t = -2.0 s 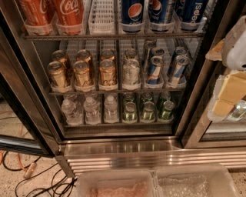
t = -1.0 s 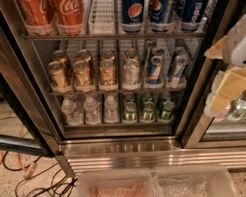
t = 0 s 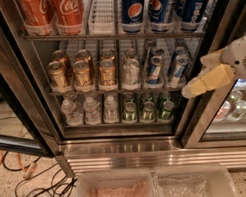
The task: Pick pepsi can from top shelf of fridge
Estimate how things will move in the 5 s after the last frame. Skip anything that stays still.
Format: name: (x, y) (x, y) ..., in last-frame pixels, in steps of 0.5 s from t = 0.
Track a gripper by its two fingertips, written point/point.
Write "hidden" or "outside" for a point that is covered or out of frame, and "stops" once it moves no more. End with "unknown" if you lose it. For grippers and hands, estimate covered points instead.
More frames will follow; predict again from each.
robot gripper with yellow fingers: (184, 93)/(201, 59) (179, 84)/(199, 57) (174, 74)/(198, 55) (170, 66)/(198, 52) (166, 62)/(198, 48) (159, 54)/(200, 43) (158, 44)/(204, 37) (154, 41)/(206, 31) (138, 45)/(193, 29) (138, 40)/(196, 26) (141, 36)/(201, 23)

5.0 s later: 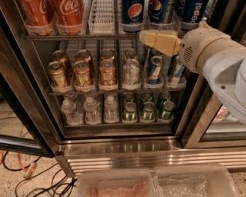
robot gripper with yellow fingers: (141, 36)/(201, 23) (141, 37)/(203, 24) (140, 38)/(202, 27) (142, 35)/(202, 25) (150, 30)/(198, 22) (157, 26)/(201, 20) (165, 22)/(202, 17) (169, 18)/(205, 14) (173, 15)/(206, 12) (177, 13)/(208, 11) (179, 12)/(210, 10)

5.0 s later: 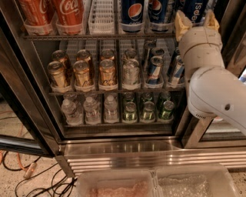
blue Pepsi can: (193, 12) (194, 11) (194, 10) (194, 10) (194, 10) (193, 10) (193, 10) (197, 4) (201, 1) (203, 1) (204, 2)
robot gripper with yellow fingers: (179, 12)/(210, 10) (182, 7)/(212, 6) (182, 6)/(211, 5) (182, 6)/(210, 5) (182, 5)/(210, 5) (180, 6)/(209, 5) (180, 5)/(208, 4) (183, 1)/(212, 1) (185, 0)/(214, 0) (185, 0)/(216, 0) (184, 0)/(218, 0)

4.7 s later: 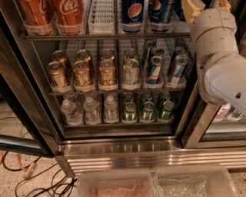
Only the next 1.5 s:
blue Pepsi can: (204, 1) (204, 2) (201, 5) (202, 20)
robot gripper with yellow fingers: (185, 0)/(217, 0) (184, 0)/(218, 0) (183, 6)/(217, 3) (183, 26)/(218, 22)

